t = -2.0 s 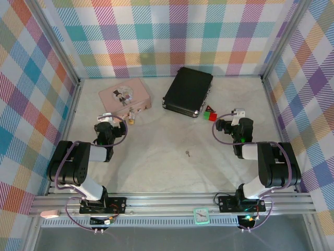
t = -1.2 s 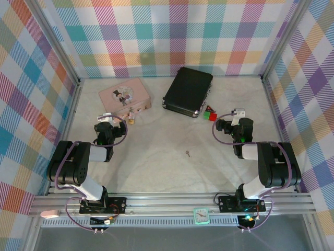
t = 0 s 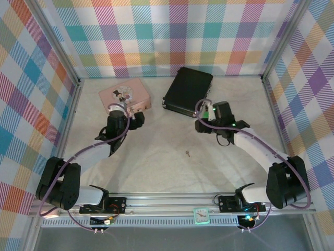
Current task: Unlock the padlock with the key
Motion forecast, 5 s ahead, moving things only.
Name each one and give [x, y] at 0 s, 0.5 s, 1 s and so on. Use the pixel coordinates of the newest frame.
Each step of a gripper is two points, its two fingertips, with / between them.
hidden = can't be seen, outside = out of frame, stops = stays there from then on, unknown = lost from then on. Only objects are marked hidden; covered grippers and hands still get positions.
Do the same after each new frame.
robot's left gripper: [123, 117]/[140, 113] [128, 125]/[143, 117] [127, 127]/[141, 119] [137, 128]/[150, 120] [165, 133]/[171, 123] [172, 132]/[176, 121] [178, 131]/[180, 118] [180, 127]/[180, 118] [178, 127]/[177, 120] stops
robot's right gripper: [198, 125]/[208, 124] [185, 153]/[192, 151] [185, 154]/[190, 152] [186, 144]/[186, 144] [185, 134]/[185, 134] [184, 127]/[184, 127] [178, 127]/[178, 127] [177, 128]/[177, 128] stops

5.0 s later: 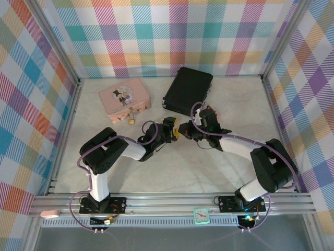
robot's left gripper: [178, 129]/[176, 119] [177, 127]/[176, 120] [177, 123]/[177, 123] [175, 110]/[175, 110] [177, 107]/[177, 107] [178, 107]/[178, 107] [178, 107]/[178, 107] [165, 104]/[168, 98] [171, 112]/[174, 109] [177, 116]/[178, 116] [178, 110]/[178, 110]
robot's right gripper: [177, 130]/[177, 130] [177, 131]/[177, 131] [178, 130]/[179, 130] [181, 122]/[184, 125] [177, 118]/[178, 119] [177, 118]/[177, 118] [176, 118]/[176, 118] [178, 122]/[178, 122] [178, 123]/[178, 123] [178, 122]/[178, 122] [181, 119]/[183, 120]

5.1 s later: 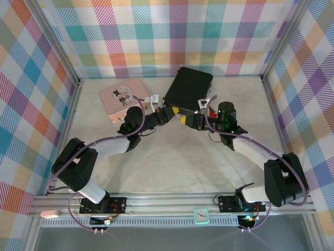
small metal key: [179, 117] [180, 118] [180, 118] [179, 115] [178, 114] [177, 116] [178, 122] [181, 124] stops
robot's left gripper: [178, 110]/[178, 110] [181, 111]/[181, 111] [180, 111]/[180, 111] [180, 110]/[180, 110] [179, 109]/[179, 109] [178, 109]/[179, 108] [140, 108]/[146, 103] [124, 123]/[132, 120] [128, 117]/[136, 114] [130, 118]/[136, 116] [133, 117]/[135, 116]
robot's right gripper: [181, 120]/[184, 120] [183, 115]/[185, 115] [180, 116]/[182, 117] [179, 117]/[180, 117] [178, 116]/[179, 116] [179, 116]/[179, 116] [181, 123]/[181, 123] [183, 126]/[183, 126] stops

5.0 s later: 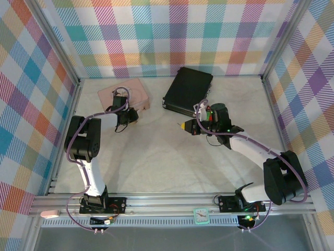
small metal key: [180, 124] [180, 124] [176, 127] [168, 130] [159, 132] stops
brass padlock: hidden hidden [138, 122] [143, 124] [150, 126] [152, 127] stops
pink tin case: [124, 100] [121, 100] [121, 102] [129, 104] [138, 105] [140, 105] stops
robot's left gripper: [133, 117]/[135, 116] [134, 115]/[135, 115] [138, 119]/[138, 118] [148, 120]/[148, 119] [152, 122]/[153, 121] stops
robot's right gripper: [182, 126]/[182, 126] [182, 126]/[182, 126] [179, 127]/[179, 127] [164, 137]/[164, 137] [159, 133]/[159, 133] [159, 132]/[159, 132] [160, 132]/[160, 132] stops

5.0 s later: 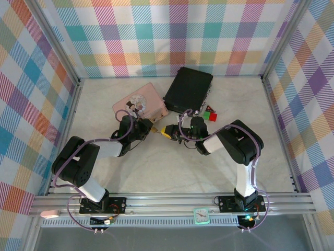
small metal key: [159, 132] [162, 139] [163, 135] [162, 135] [162, 135] [161, 135] [160, 134] [159, 131] [158, 133] [158, 136] [157, 140]
pink tin case: [141, 107] [142, 107] [142, 107] [141, 107] [141, 107] [141, 107] [139, 107] [139, 106] [138, 108] [138, 112] [137, 115]
robot's left gripper: [153, 124]/[153, 123] [154, 125]/[154, 124] [154, 125]/[154, 124] [154, 125]/[154, 124] [154, 125]/[154, 124] [154, 125]/[154, 124] [153, 124]/[153, 123] [153, 122]/[153, 122] [152, 123]/[152, 122] [151, 128]/[151, 128] [147, 129]/[148, 128]
robot's right gripper: [161, 131]/[161, 131] [165, 137]/[165, 137] [165, 134]/[165, 134] [165, 133]/[165, 133] [164, 134]/[164, 134] [164, 133]/[164, 133] [162, 133]/[162, 133] [160, 130]/[160, 130] [159, 130]/[159, 130] [162, 132]/[163, 137] [161, 137]/[162, 142]

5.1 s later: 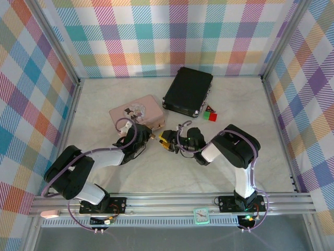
small metal key: [157, 140] [158, 139] [158, 138] [158, 138] [157, 138] [157, 138] [157, 137] [156, 137] [156, 137] [157, 136] [158, 131]
brass padlock: [151, 135] [152, 135] [154, 135] [154, 135] [154, 135] [154, 135] [154, 135] [154, 135] [154, 135] [154, 133] [154, 128]
pink tin case: [137, 116] [139, 115] [140, 114] [140, 115] [139, 116] [139, 116] [139, 114] [139, 113] [139, 113] [139, 113] [141, 109]
robot's left gripper: [148, 130]/[149, 129] [151, 130]/[151, 130] [151, 130]/[152, 129] [151, 129]/[151, 129] [150, 135]/[152, 129] [152, 135]/[154, 130] [154, 131]/[155, 129] [154, 131]/[155, 129] [154, 130]/[155, 129] [154, 129]/[155, 128] [154, 123]/[154, 122]
robot's right gripper: [159, 136]/[160, 141] [159, 135]/[160, 139] [160, 137]/[160, 139] [159, 136]/[159, 136] [159, 136]/[159, 136] [158, 137]/[158, 137] [158, 136]/[158, 137] [158, 136]/[158, 137] [158, 136]/[158, 137] [158, 136]/[158, 136] [159, 130]/[159, 130]

